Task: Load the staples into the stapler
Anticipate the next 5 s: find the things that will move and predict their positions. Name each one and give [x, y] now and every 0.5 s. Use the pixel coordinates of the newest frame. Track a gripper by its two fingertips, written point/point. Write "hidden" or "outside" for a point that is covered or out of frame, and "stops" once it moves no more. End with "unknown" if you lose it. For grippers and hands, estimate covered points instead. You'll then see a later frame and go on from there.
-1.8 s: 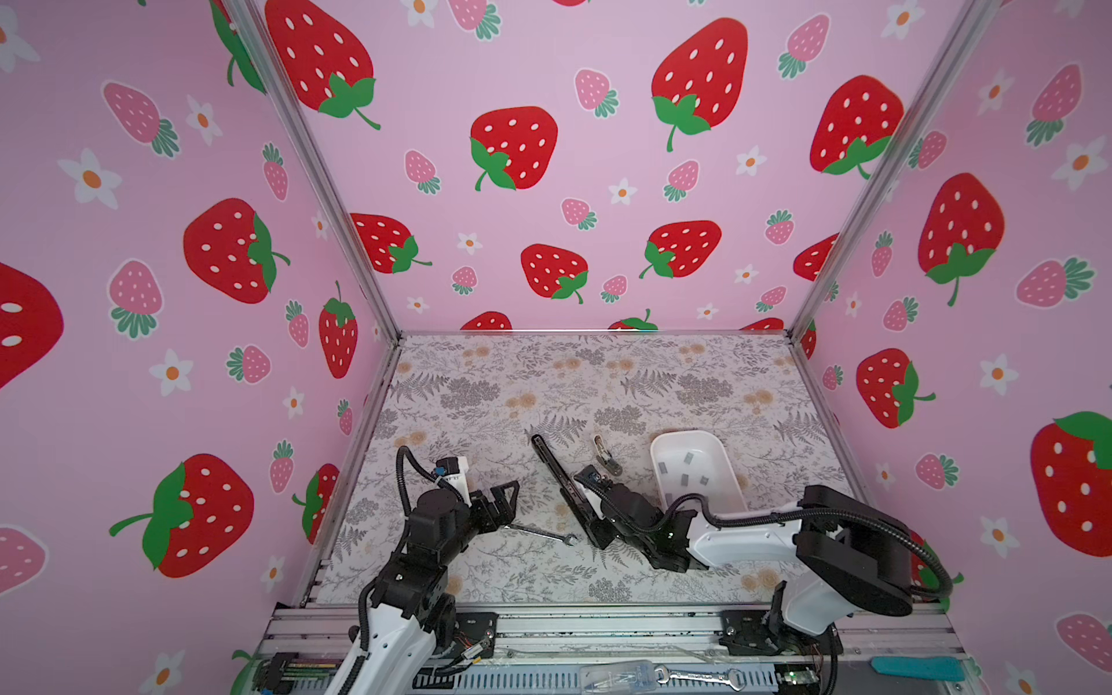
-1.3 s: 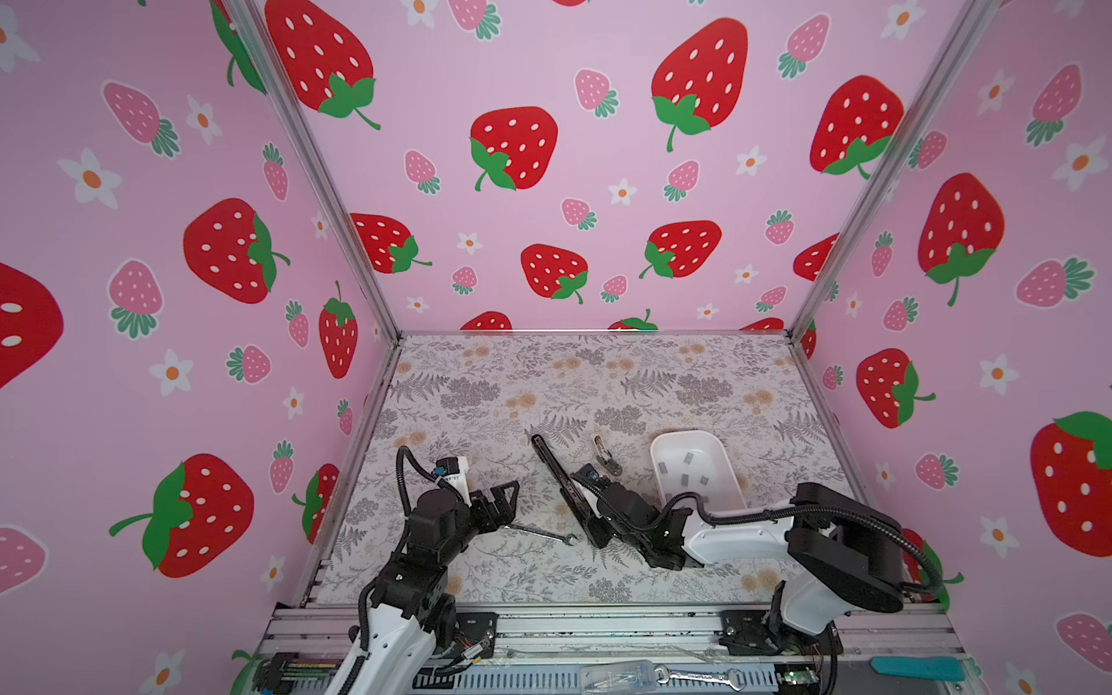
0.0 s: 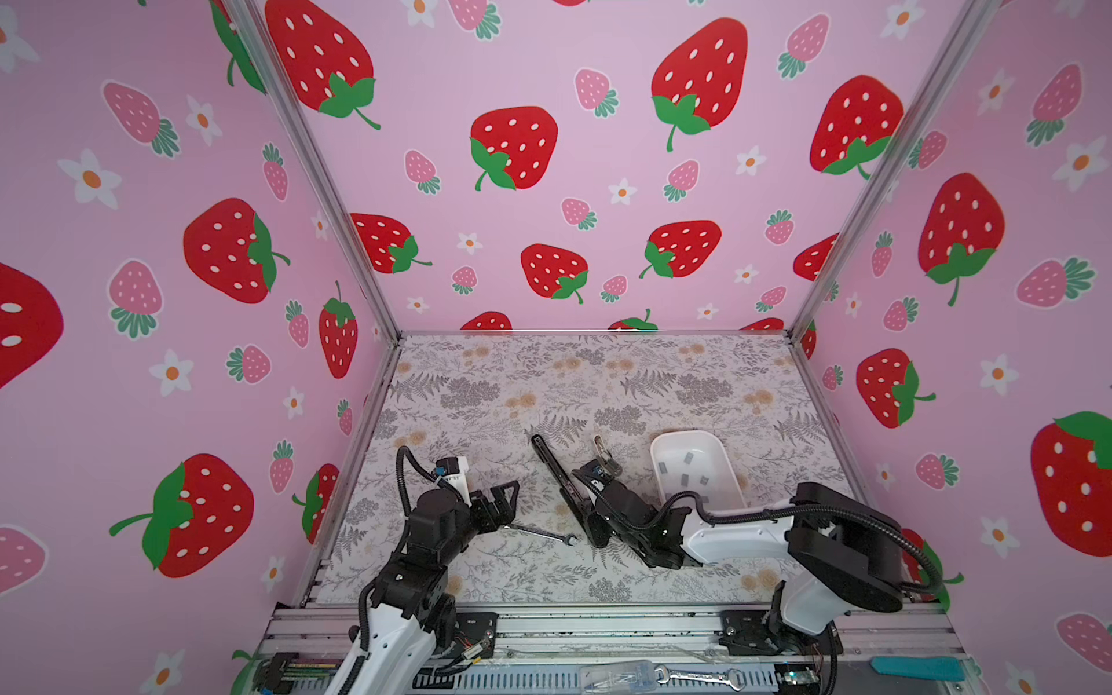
long black stapler: [568, 488] [569, 491] [570, 492] [570, 492] [570, 492] [570, 492] [570, 492] [570, 492] [554, 483] stops
robot's right gripper: [580, 505]/[584, 503] [584, 508]/[588, 506] [587, 520]/[600, 511] [589, 517]/[602, 509] [591, 510]/[599, 505] [589, 512]/[598, 506] [602, 526]/[620, 513] [598, 541]/[613, 527] [579, 519]/[585, 516] [568, 514]/[578, 508] [604, 463]/[619, 457]

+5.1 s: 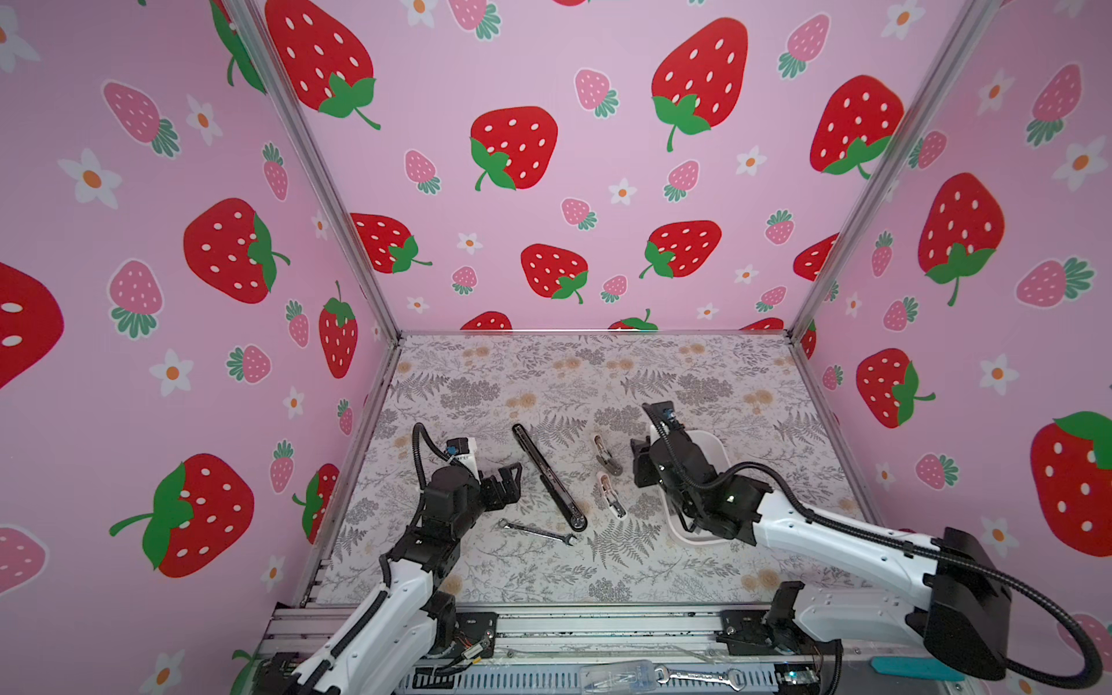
robot's left gripper: [482, 473]/[519, 466] [475, 447]/[515, 444] [476, 444]/[515, 440] [475, 444]/[515, 440] [475, 444]/[515, 440] [475, 443]/[514, 438] [472, 444]/[511, 437] [471, 458]/[505, 447] [479, 483]/[515, 474] stops
robot's right gripper: [631, 443]/[645, 440] [676, 446]/[686, 447] [681, 470]/[694, 471] [679, 476]/[689, 477] [679, 476]/[689, 477] [682, 478]/[687, 478] [682, 457]/[687, 457] [670, 453]/[675, 452] [618, 488]/[621, 484] [611, 495]/[614, 491] [612, 506]/[614, 502]

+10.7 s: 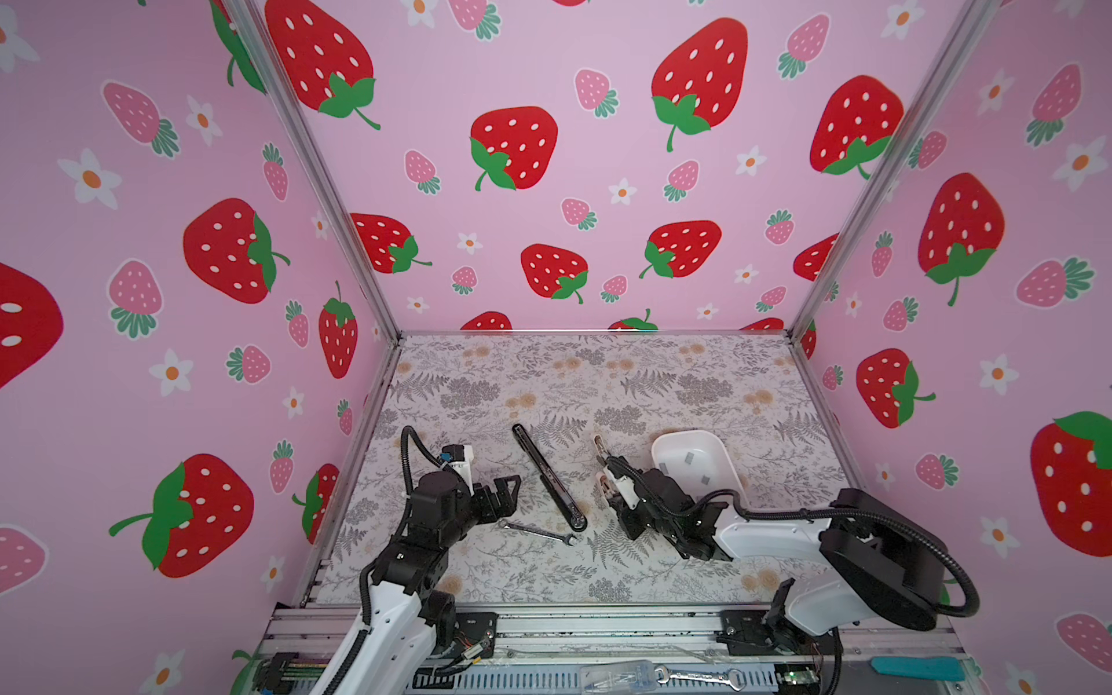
robot's right gripper: [611, 502]/[614, 498] [611, 502]/[614, 499] [612, 501]/[615, 498] [612, 502]/[615, 499] [611, 501]/[615, 498] [613, 504]/[616, 501] [613, 507]/[616, 504] [615, 516]/[627, 506] [617, 508]/[624, 504] [618, 506]/[623, 503] [662, 469]/[672, 467]

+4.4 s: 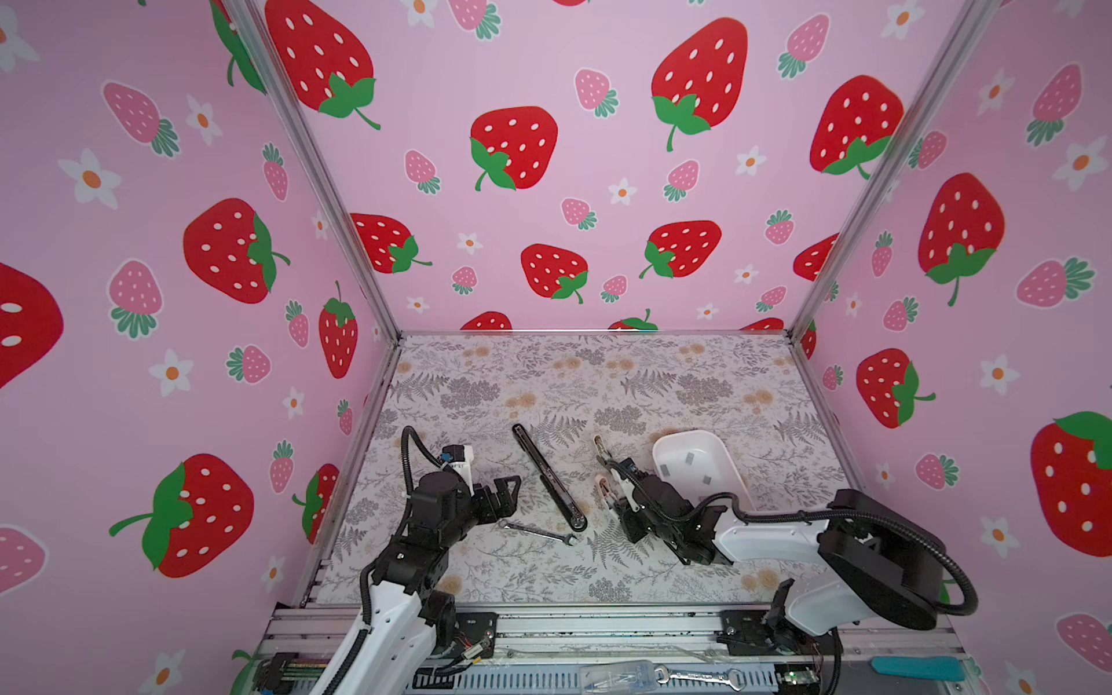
robot's left gripper: [482, 486]/[518, 479] [486, 482]/[521, 475] [491, 458]/[527, 453] [470, 436]/[512, 437] [466, 436]/[508, 436] [465, 438]/[508, 437] [465, 439]/[507, 438] [464, 440]/[507, 438] [463, 438]/[506, 436] [463, 441]/[505, 438] [465, 456]/[504, 445]
robot's right gripper: [615, 506]/[620, 503] [647, 474]/[657, 470] [711, 462]/[718, 463] [698, 451]/[704, 452] [688, 453]/[700, 455] [685, 451]/[696, 452] [684, 453]/[695, 454] [683, 453]/[694, 455] [684, 456]/[689, 456] [679, 451]/[684, 451] [634, 468]/[639, 466]

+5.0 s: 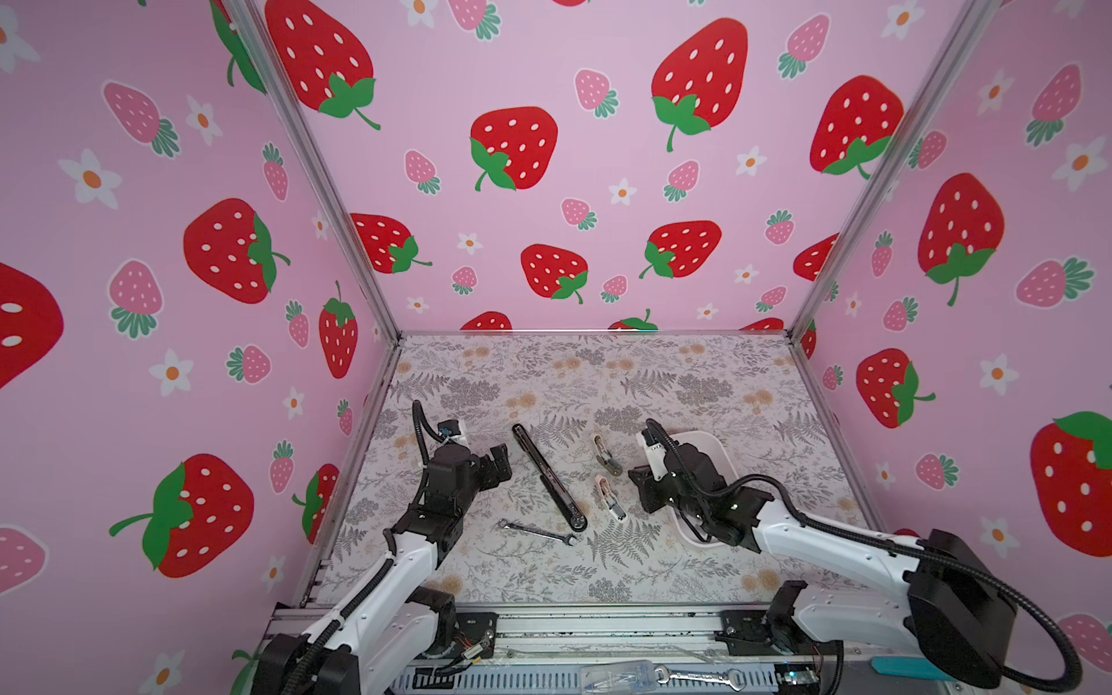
white plastic tray: [704, 488] [714, 484] [730, 480] stops
robot's left gripper: [465, 458]/[504, 447] [469, 468]/[508, 457] [472, 472]/[511, 461] [477, 469]/[515, 460] [498, 464]/[532, 466] stops
robot's right gripper: [632, 472]/[636, 470] [642, 499]/[646, 498] [666, 486]/[670, 486] [662, 470]/[666, 468] [624, 458]/[627, 456] [610, 458]/[613, 455] stops

